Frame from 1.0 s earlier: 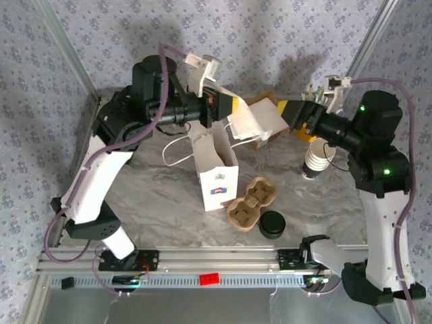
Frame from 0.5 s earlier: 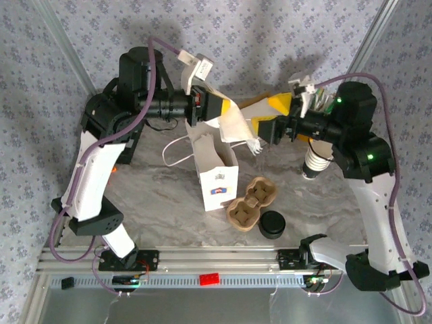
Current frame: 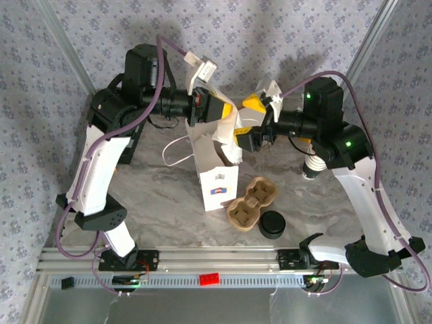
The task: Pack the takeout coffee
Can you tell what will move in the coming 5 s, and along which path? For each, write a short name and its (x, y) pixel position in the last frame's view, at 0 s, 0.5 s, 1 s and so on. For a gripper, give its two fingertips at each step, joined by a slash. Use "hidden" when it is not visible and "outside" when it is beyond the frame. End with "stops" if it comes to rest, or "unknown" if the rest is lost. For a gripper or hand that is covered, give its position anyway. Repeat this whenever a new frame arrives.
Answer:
white paper napkin: (225, 124) (222, 115) (228, 125) (218, 117) (203, 126) (207, 135) (205, 141) (209, 144) (212, 148) stops
robot's left gripper: (230, 108)/(230, 108) (230, 108)/(230, 109) (220, 97)/(225, 101) (159, 119)/(173, 117) (169, 141)/(178, 136) (173, 142)/(181, 137) (167, 145)/(174, 140) (161, 145)/(169, 139) (147, 140)/(158, 132) (100, 171)/(125, 158) (94, 179)/(120, 167)
robot's right gripper: (231, 131)/(244, 105) (221, 121)/(229, 102) (229, 113)/(229, 113) (224, 107)/(224, 107) (206, 120)/(206, 120) (210, 128)/(210, 127) (203, 143)/(213, 134) (199, 134)/(202, 132) (208, 126)/(214, 122) (300, 150)/(326, 154) (306, 170)/(332, 178)

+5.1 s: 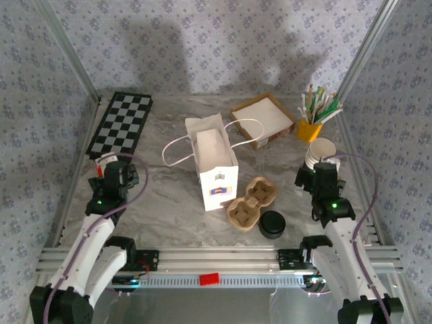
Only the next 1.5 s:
stack of paper cups: (318, 159) (318, 159) (317, 153) (311, 147)
robot's left gripper: (99, 178)/(125, 169) (116, 174)/(140, 171) (125, 159)/(148, 158) (122, 157)/(145, 155)
robot's right gripper: (305, 173)/(331, 181) (298, 176)/(322, 181) (293, 168)/(318, 169) (291, 163)/(315, 163)

